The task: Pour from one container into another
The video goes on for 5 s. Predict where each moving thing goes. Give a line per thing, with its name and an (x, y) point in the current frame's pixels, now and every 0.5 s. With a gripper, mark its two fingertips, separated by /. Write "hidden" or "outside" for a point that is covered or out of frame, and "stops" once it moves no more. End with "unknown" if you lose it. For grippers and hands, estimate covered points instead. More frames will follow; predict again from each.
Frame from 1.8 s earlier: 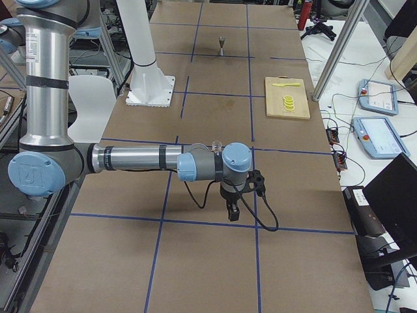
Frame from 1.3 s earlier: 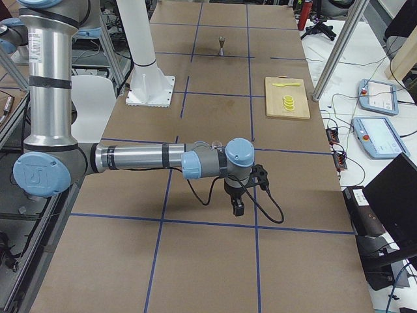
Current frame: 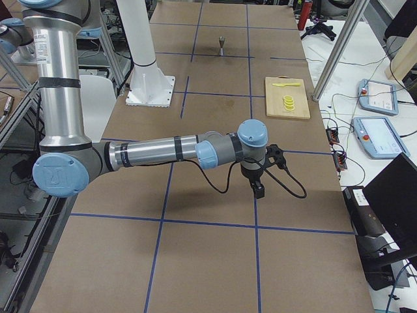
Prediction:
robot's left gripper: outside outside/(246, 4) (247, 12)/(243, 17) (240, 18)/(236, 24) (233, 24)/(230, 31) (227, 31)/(225, 37) (223, 36)/(220, 41) (222, 38)/(219, 44) (221, 42)/(218, 48) (221, 44)/(218, 50) (221, 48)/(219, 54)

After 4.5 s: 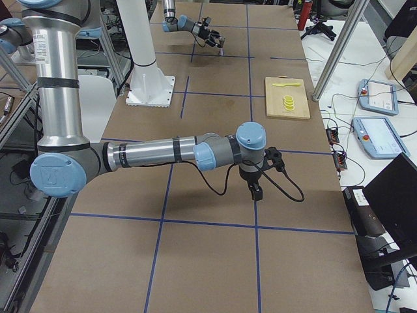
steel jigger: (222, 46) (222, 46) (222, 46) (222, 46) (222, 46) (222, 46) (222, 45) (223, 45) (224, 45) (227, 53) (233, 61)
robot's left gripper: (221, 44)/(218, 50) (221, 48)/(219, 54) (222, 48)/(220, 52) (222, 48)/(220, 52) (222, 49)/(220, 52) (222, 50)/(221, 51) (222, 46)/(221, 48) (221, 47)/(219, 49) (223, 51)/(221, 52) (227, 60)/(224, 60) (236, 72)/(232, 72)

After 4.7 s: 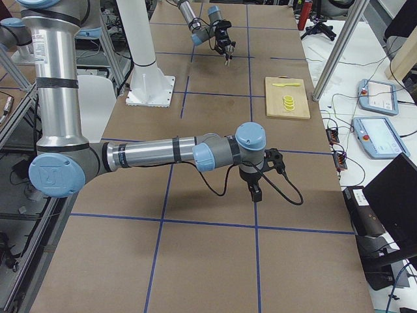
steel jigger: (229, 55) (235, 64) (241, 72) (240, 72) (239, 71) (238, 69) (237, 68) stops
robot's left gripper: (229, 63)/(226, 64) (238, 75)/(235, 75) (242, 80)/(239, 80) (239, 80)/(236, 81) (240, 79)/(236, 79) (240, 79)/(236, 79) (236, 75)/(233, 75) stops
robot's right gripper: (247, 179)/(255, 199) (247, 179)/(255, 199) (247, 178)/(254, 198) (248, 172)/(255, 193) (248, 154)/(252, 175) (240, 129)/(241, 147) (227, 120)/(228, 137) (223, 120)/(223, 135) (223, 119)/(221, 133) (220, 123)/(218, 137) (220, 132)/(219, 146)

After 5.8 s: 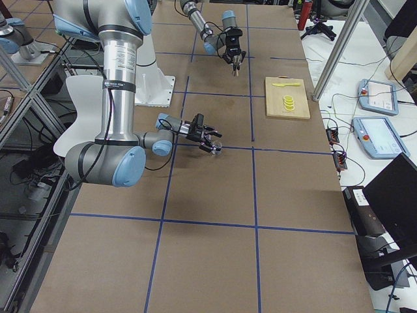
small clear glass cup: (217, 148) (217, 148) (217, 148) (217, 147) (217, 144) (220, 134) (227, 118) (233, 101) (238, 88) (240, 79) (242, 71)
robot's right gripper: (222, 137)/(221, 150) (222, 142)/(221, 154) (222, 145)/(222, 154) (223, 146)/(222, 154) (223, 145)/(223, 152) (224, 132)/(224, 139) (229, 123)/(230, 129) (235, 102)/(237, 108) (244, 78)/(246, 83) (248, 69)/(250, 73) (248, 66)/(251, 69)

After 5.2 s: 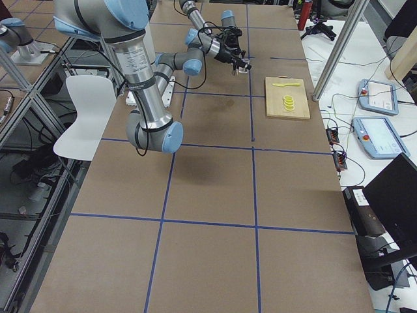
robot's right gripper: (248, 66)/(251, 68) (243, 65)/(247, 67) (241, 64)/(245, 65) (241, 63)/(245, 64) (241, 63)/(245, 63) (242, 62)/(246, 62) (243, 63)/(247, 62) (244, 63)/(248, 62) (245, 62)/(249, 59) stops

